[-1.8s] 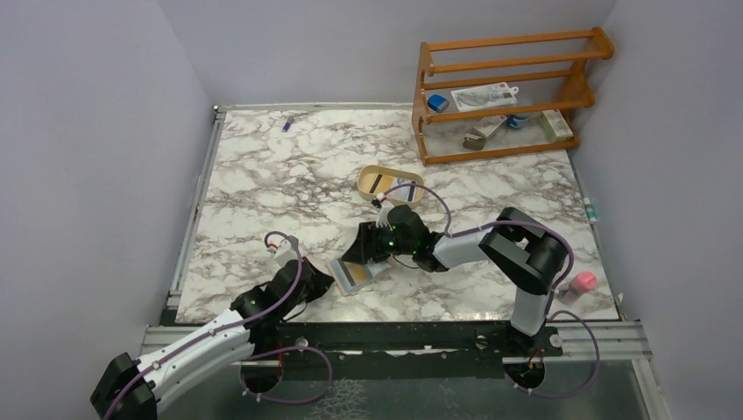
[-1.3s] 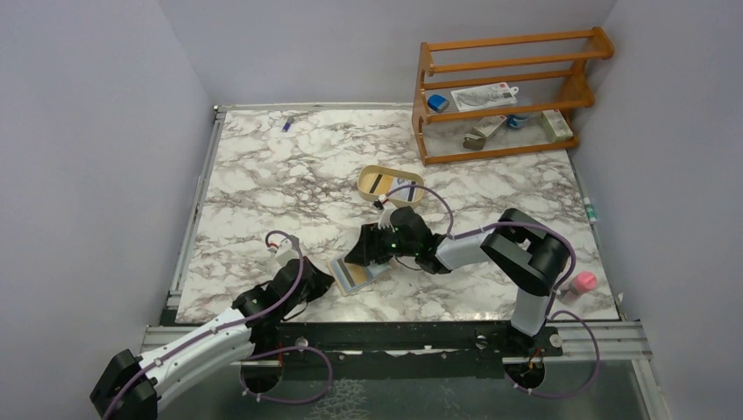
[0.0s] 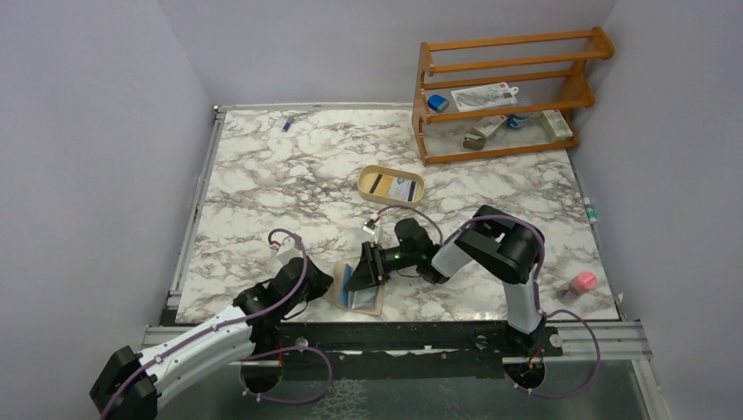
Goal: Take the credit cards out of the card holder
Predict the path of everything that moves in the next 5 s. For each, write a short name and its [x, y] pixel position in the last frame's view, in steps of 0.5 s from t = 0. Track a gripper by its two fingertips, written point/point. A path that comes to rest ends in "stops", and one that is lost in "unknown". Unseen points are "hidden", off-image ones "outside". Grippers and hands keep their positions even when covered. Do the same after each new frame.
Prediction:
tan card holder with clear sleeves: [359, 289] [357, 283] [358, 276] [358, 274] [357, 274] [356, 274] [355, 274] stops
right gripper: [347, 288]/[355, 275] [343, 279]/[352, 271] [339, 272]/[352, 266] [342, 271]/[355, 270] [344, 271]/[357, 274] [344, 269]/[356, 274] [344, 268]/[355, 275] [339, 268]/[354, 275] [333, 269]/[352, 275] [331, 271]/[353, 278] [337, 277]/[357, 282]

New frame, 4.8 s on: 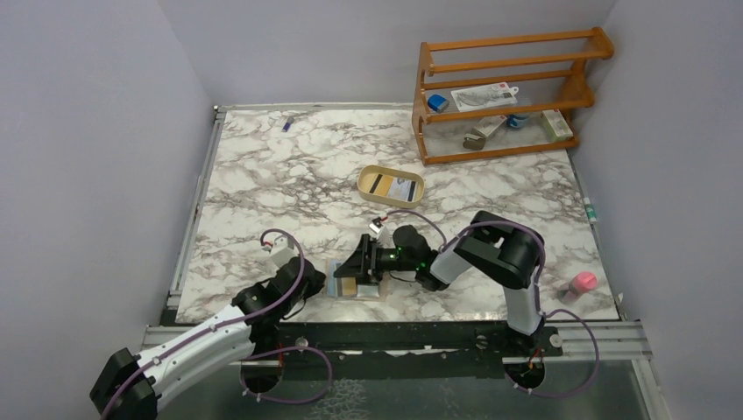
tan card holder with clear sleeves: [354, 278] [354, 279] [354, 278] [354, 277] [354, 275] [354, 273] [354, 273] [354, 272] [352, 266] [348, 255] [350, 247]
gold credit card with black stripe: [348, 281] [352, 279] [355, 277] [359, 265] [369, 225] [379, 184] [385, 180] [387, 181] [383, 182] stops
left gripper: [325, 280]/[324, 275] [325, 280]/[323, 275] [324, 280]/[323, 276] [324, 280]/[323, 276] [324, 279]/[323, 274] [324, 277]/[323, 273] [324, 277]/[323, 273] [325, 276]/[324, 272] [329, 268]/[327, 264] [334, 256]/[332, 251] [342, 244]/[339, 239]
right gripper: [333, 275]/[355, 281] [343, 278]/[358, 282] [351, 280]/[360, 282] [359, 270]/[364, 271] [369, 230]/[373, 232] [378, 190]/[383, 192] [384, 185]/[388, 188] [386, 186]/[392, 189] [382, 184]/[390, 186] [380, 179]/[391, 182] [390, 171]/[400, 175]

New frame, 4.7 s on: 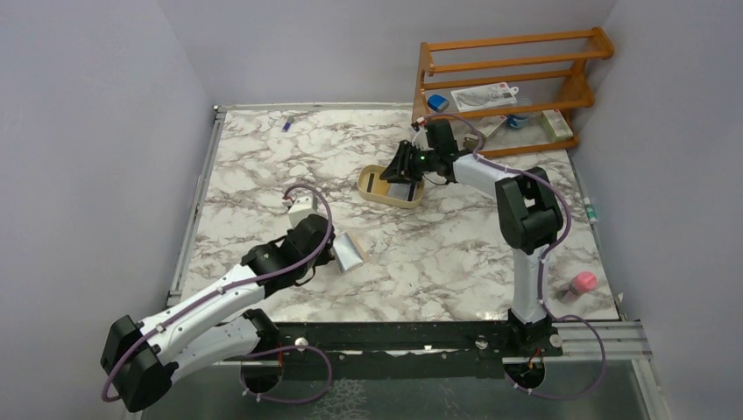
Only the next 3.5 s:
left gripper: [336, 252]/[333, 247] [345, 240]/[342, 234] [369, 234]/[365, 217] [382, 221]/[374, 195] [359, 197]/[349, 165] [329, 178]/[319, 142] [325, 179]/[314, 142] [324, 179]/[312, 142]
right gripper: [380, 178]/[391, 181] [395, 168]/[404, 172] [411, 177]/[421, 181] [418, 182]/[427, 187] [418, 190]/[428, 195] [418, 198]/[432, 205] [418, 195]/[440, 209] [419, 194]/[442, 210]

